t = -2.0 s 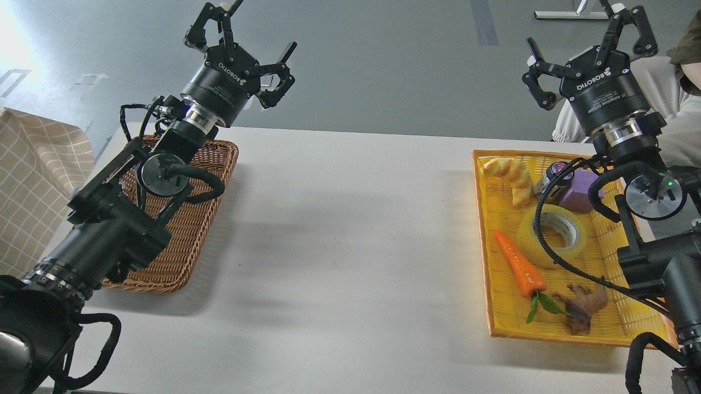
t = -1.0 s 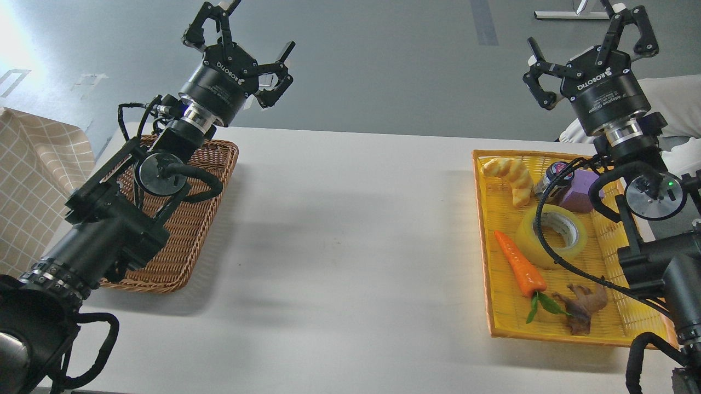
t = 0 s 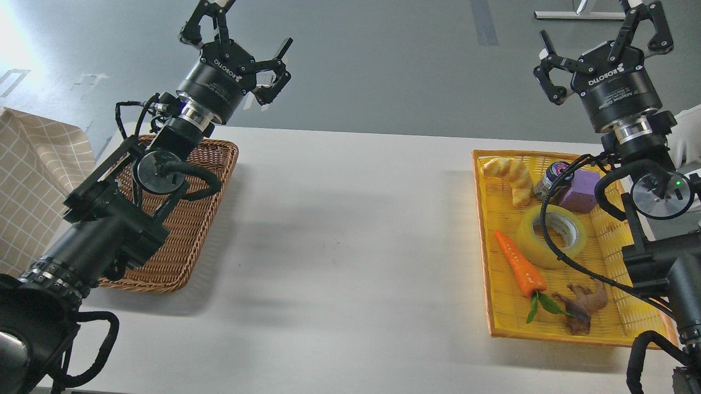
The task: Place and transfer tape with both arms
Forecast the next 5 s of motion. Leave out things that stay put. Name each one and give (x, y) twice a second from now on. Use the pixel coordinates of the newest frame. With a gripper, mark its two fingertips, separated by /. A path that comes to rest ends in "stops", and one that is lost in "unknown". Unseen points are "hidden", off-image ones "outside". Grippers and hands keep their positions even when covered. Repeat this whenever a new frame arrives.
robot's right gripper: outside/(549, 28) outside/(549, 26) outside/(554, 29) outside/(563, 42) (588, 19)/(562, 72) (558, 107)/(590, 128) (558, 164)/(602, 162) (569, 209)/(615, 203) (561, 222)/(603, 217) (558, 229)/(587, 225) (567, 227)/(569, 227)

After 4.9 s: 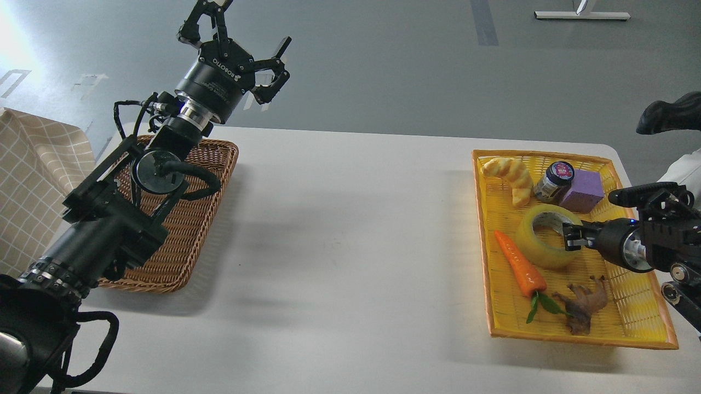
yellow tape roll: (551, 235) (547, 197) (515, 128) (415, 135) (357, 183) (350, 211) (349, 225) (350, 229) (352, 232) stops
robot's right gripper: (566, 229)/(571, 228) (570, 194)/(570, 194) (541, 113)/(541, 113) (426, 120)/(426, 120) (370, 167)/(370, 167) (366, 198)/(366, 198) (364, 209)/(364, 209) (364, 218)/(364, 218) (360, 221)/(369, 215) (353, 225)/(379, 210) (357, 201)/(393, 188)

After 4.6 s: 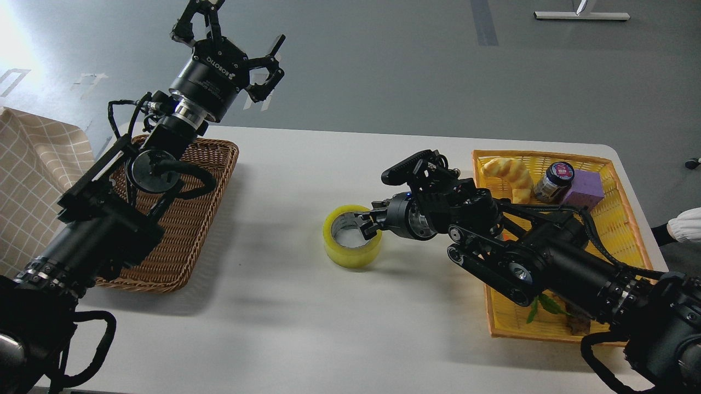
robot's left gripper: outside/(277, 34) outside/(276, 33) outside/(272, 33) outside/(273, 35) outside/(275, 37) outside/(285, 43) outside/(309, 49) (346, 26)/(344, 68) (362, 74)/(336, 87) (347, 143)/(314, 129) (340, 194)/(310, 169)
robot's right gripper: (349, 224)/(383, 205) (360, 188)/(397, 177) (419, 94)/(446, 113) outside/(561, 27) outside/(583, 13) (642, 4)/(566, 38) (655, 18)/(578, 49) (659, 22)/(582, 52) (659, 26)/(582, 55) (656, 33)/(581, 62) (655, 59)/(583, 84)

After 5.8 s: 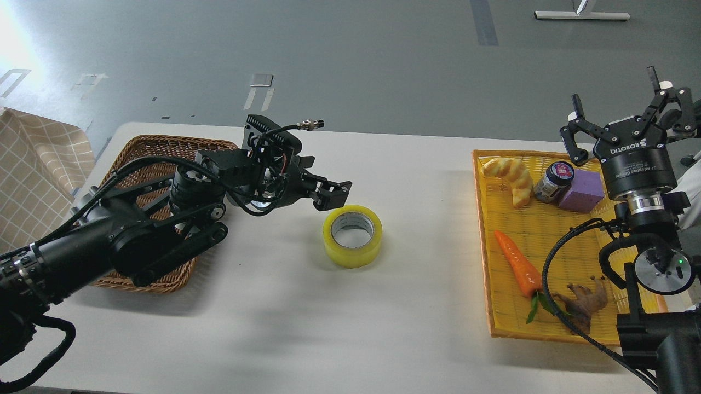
yellow tape roll: (353, 235) (353, 235) (353, 235) (352, 235) (351, 237) (350, 238) (344, 187) (294, 130) (209, 147) (167, 188) (156, 208)
robot's left gripper: (349, 186)/(315, 163) (360, 203)/(326, 180) (358, 215)/(325, 194) (352, 220)/(323, 203) (347, 227)/(320, 212) (335, 223)/(335, 223) (344, 174)/(344, 174) (268, 106)/(268, 106) (177, 137)/(177, 137) (144, 175)/(144, 175) (131, 200)/(131, 200)
robot's right gripper: (653, 68)/(582, 93) (652, 68)/(582, 93) (651, 71)/(581, 96) (651, 72)/(581, 97) (650, 75)/(581, 99) (650, 76)/(581, 100) (650, 76)/(581, 100) (651, 75)/(582, 99) (651, 77)/(581, 101) (649, 84)/(581, 107) (649, 85)/(581, 108)

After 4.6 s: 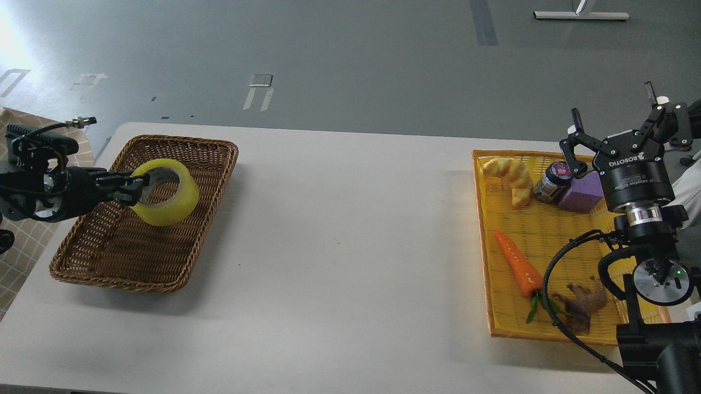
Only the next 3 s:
yellow tape roll: (164, 192) (154, 213) (149, 225) stops
robot's left gripper: (141, 180)/(141, 180) (128, 203)/(128, 203) (128, 213)/(128, 213) (141, 212)/(112, 205) (160, 77)/(126, 80) outside outside/(277, 0)
robot's right gripper: (650, 84)/(581, 107) (649, 85)/(581, 107) (649, 85)/(581, 108) (649, 87)/(581, 110) (650, 86)/(581, 109) (662, 73)/(590, 99) (680, 26)/(600, 56)

